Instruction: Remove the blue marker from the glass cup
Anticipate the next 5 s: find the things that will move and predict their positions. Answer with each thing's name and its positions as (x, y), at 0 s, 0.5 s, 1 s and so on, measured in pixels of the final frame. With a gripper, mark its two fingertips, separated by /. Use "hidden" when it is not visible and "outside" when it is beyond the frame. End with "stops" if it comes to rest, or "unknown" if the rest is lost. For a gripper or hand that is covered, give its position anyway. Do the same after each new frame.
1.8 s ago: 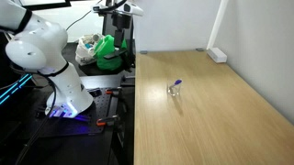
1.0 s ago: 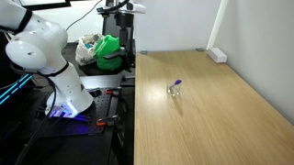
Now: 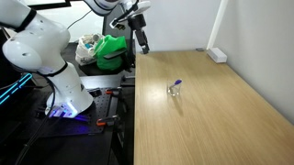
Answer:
gripper: (147, 53)/(148, 50) (154, 54)/(157, 51) (163, 54)/(168, 50) (170, 58)/(175, 53) (170, 60)/(176, 54) (165, 60)/(174, 55) (168, 61)/(176, 55) (175, 69)/(183, 61) (175, 69)/(184, 61) (172, 69)/(183, 63) (173, 74)/(184, 68)

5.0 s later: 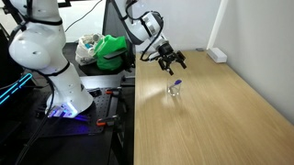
blue marker: (175, 84) (175, 84) (175, 84) (176, 84) (178, 82) (178, 79) (176, 76) (176, 70) (175, 63) (175, 58) (178, 58)
gripper: (173, 74)/(184, 68) (174, 79)/(186, 73) (177, 82)/(186, 78) (178, 83)/(187, 78) (182, 82)/(184, 80) (180, 79)/(183, 78) (179, 76)/(181, 74) (178, 70)/(180, 69) (177, 59)/(180, 58) (176, 53)/(180, 52) (179, 53)/(183, 52)

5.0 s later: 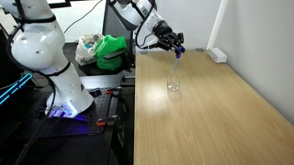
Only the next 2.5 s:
blue marker: (178, 58) (188, 64) (196, 71) (197, 77) (192, 89) (188, 115)
gripper: (179, 53)/(183, 52) (191, 61)/(196, 59) (201, 71)/(206, 68) (203, 79)/(207, 76) (200, 87)/(205, 83) (195, 87)/(209, 77)

